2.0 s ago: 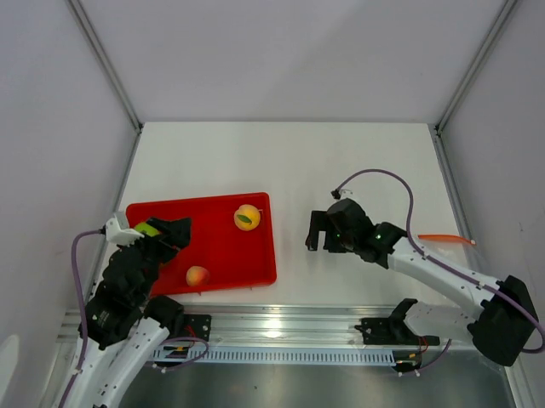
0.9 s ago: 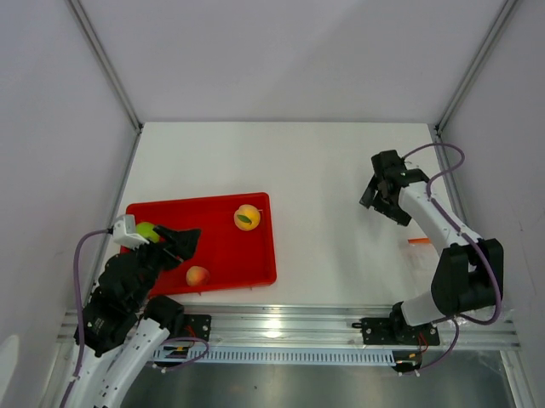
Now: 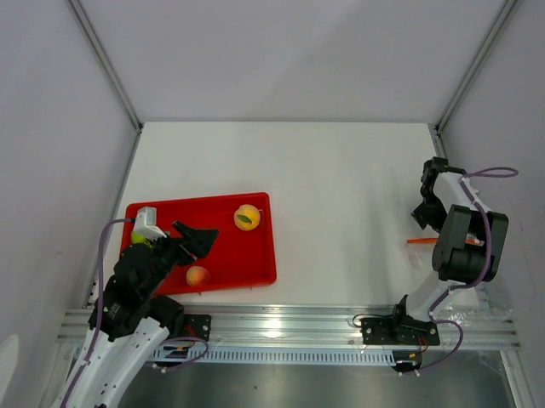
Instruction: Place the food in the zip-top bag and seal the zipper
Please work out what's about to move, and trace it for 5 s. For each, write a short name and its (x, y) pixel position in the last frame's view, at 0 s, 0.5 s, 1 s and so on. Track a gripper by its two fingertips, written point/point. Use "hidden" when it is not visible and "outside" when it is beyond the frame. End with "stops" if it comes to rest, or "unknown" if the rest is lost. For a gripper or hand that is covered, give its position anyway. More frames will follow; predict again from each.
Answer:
clear zip-top bag with orange zipper: (451, 280) (456, 284) (458, 286) (458, 286) (458, 287) (456, 283) (400, 245) (364, 224) stops
robot's left gripper: (197, 237)/(217, 230) (199, 236)/(218, 230) (207, 237)/(226, 234) (216, 237)/(233, 237) (221, 240)/(238, 241) (223, 241)/(240, 242) (224, 242)/(239, 243) (224, 243)/(239, 244) (225, 245)/(240, 246) (226, 247)/(240, 247) (224, 251)/(239, 251)
robot's right gripper: (426, 229)/(449, 245) (429, 249)/(430, 250) (395, 224)/(395, 224) (405, 231)/(430, 248) (413, 251)/(432, 272) (410, 252)/(410, 252) (353, 235)/(353, 235) (330, 250)/(338, 249) (316, 241)/(344, 235) (323, 239)/(333, 236) (327, 233)/(328, 233)

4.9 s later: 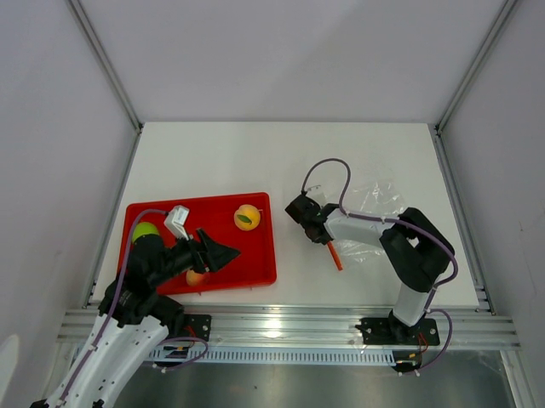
clear zip-top bag with orange zipper: (364, 221) (365, 219) (364, 221) (344, 221) (331, 231) (330, 234) (326, 236) (325, 237) (335, 232) (343, 229) (333, 235)
robot's left gripper: (224, 250)/(239, 251) (225, 252)/(240, 252) (232, 254)/(244, 255) (253, 257)/(265, 258) (272, 252)/(286, 254) (282, 248)/(294, 249) (292, 244)/(292, 244) (293, 245)/(293, 245) (285, 245)/(285, 245) (268, 247)/(275, 249) (283, 240)/(296, 245)
robot's right gripper: (327, 233)/(328, 233) (328, 231)/(330, 231) (328, 231)/(328, 231) (312, 222)/(312, 222) (299, 235)/(299, 235) (299, 237)/(299, 237) (297, 242)/(299, 241) (304, 243)/(304, 242) (318, 236)/(318, 236) (323, 233)/(323, 233) (312, 237)/(312, 237)

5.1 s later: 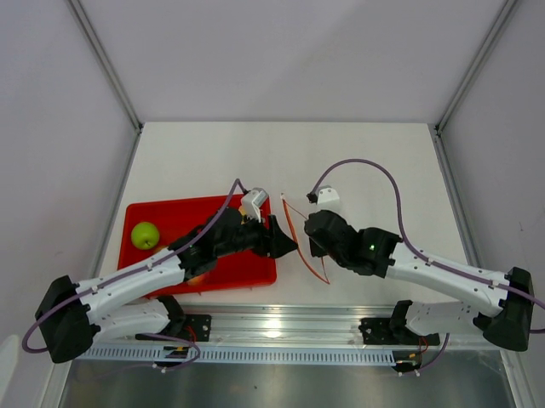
clear zip-top bag with orange zipper: (332, 235) (329, 236) (327, 240) (332, 238) (337, 241) (339, 241) (340, 242) (341, 244) (341, 245) (338, 245) (337, 255)
yellow fruit with green leaf: (247, 218) (247, 218) (247, 218) (247, 218) (247, 218) (247, 218) (247, 218) (248, 218) (247, 220) (246, 232) (266, 248)
robot's left gripper: (284, 240)/(297, 245) (289, 239)/(301, 242) (293, 248)/(293, 248) (287, 252)/(287, 252) (274, 244)/(293, 248) (225, 226)/(251, 219) (228, 225)/(250, 211) (238, 225)/(260, 210) (239, 225)/(256, 212) (239, 233)/(255, 224) (263, 241)/(274, 243)
robot's right gripper: (312, 237)/(312, 237) (307, 238)/(307, 238) (323, 233)/(323, 233) (351, 228)/(351, 228) (340, 232)/(340, 232) (339, 234)/(339, 234) (339, 234)/(339, 234) (340, 236)/(340, 236) (339, 237)/(339, 237) (335, 237)/(335, 237) (331, 244)/(331, 244)

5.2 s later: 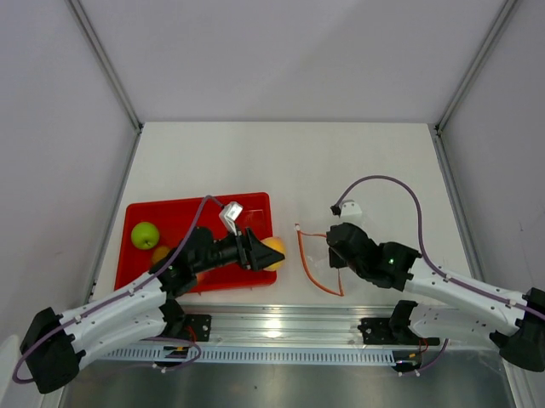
yellow fruit with green leaf: (272, 253) (281, 261) (294, 264) (307, 266) (324, 267) (334, 265) hidden (340, 258) stops
robot's left gripper: (272, 251)/(283, 255) (280, 254)/(290, 261) (298, 261)/(311, 269) (296, 262)/(312, 273) (282, 253)/(301, 263) (279, 268)/(296, 277) (299, 272)/(299, 272) (304, 267)/(304, 267) (308, 265)/(308, 265) (309, 268)/(309, 268) (302, 273)/(302, 273)
robot's right gripper: (330, 249)/(330, 249) (320, 254)/(320, 254) (315, 257)/(315, 257) (319, 256)/(319, 256) (322, 257)/(322, 257) (322, 260)/(322, 260) (326, 260)/(326, 260) (318, 260)/(344, 254) (326, 251)/(345, 247) (330, 254)/(330, 254) (342, 250)/(342, 250)

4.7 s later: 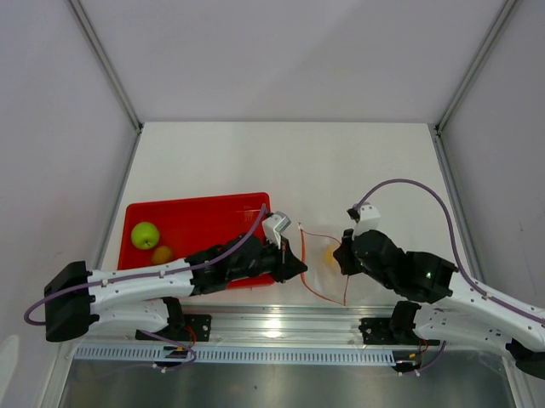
orange-pink peach: hidden hidden hidden (198, 276) (198, 277) (198, 281) (201, 278) (219, 261) (270, 258) (302, 270) (319, 272)
robot's left gripper: (307, 267)/(307, 267) (300, 272)/(300, 272) (264, 253)/(287, 261) (206, 259)/(232, 248) (181, 281)/(206, 263) (183, 286)/(206, 267) (195, 277)/(204, 270) (211, 262)/(221, 256) (272, 254)/(279, 257) (301, 267)/(307, 272) (301, 264)/(317, 273)
robot's right gripper: (334, 253)/(334, 253) (337, 250)/(337, 250) (337, 251)/(337, 251) (339, 253)/(339, 253) (330, 258)/(330, 258) (333, 256)/(333, 256) (334, 258)/(334, 258) (328, 258)/(328, 258) stops

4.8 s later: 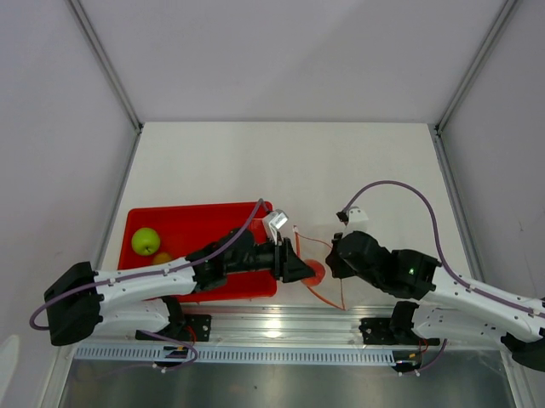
orange-pink peach: (312, 272) (335, 273) (359, 274) stops
robot's left gripper: (307, 267)/(315, 272) (290, 259)/(308, 268) (227, 251)/(253, 247) (176, 252)/(201, 232) (164, 265)/(185, 242) (158, 275)/(174, 251) (161, 278)/(176, 255) (168, 270)/(172, 262) (168, 263)/(169, 262) (157, 280)/(169, 254) (149, 276)/(162, 252)

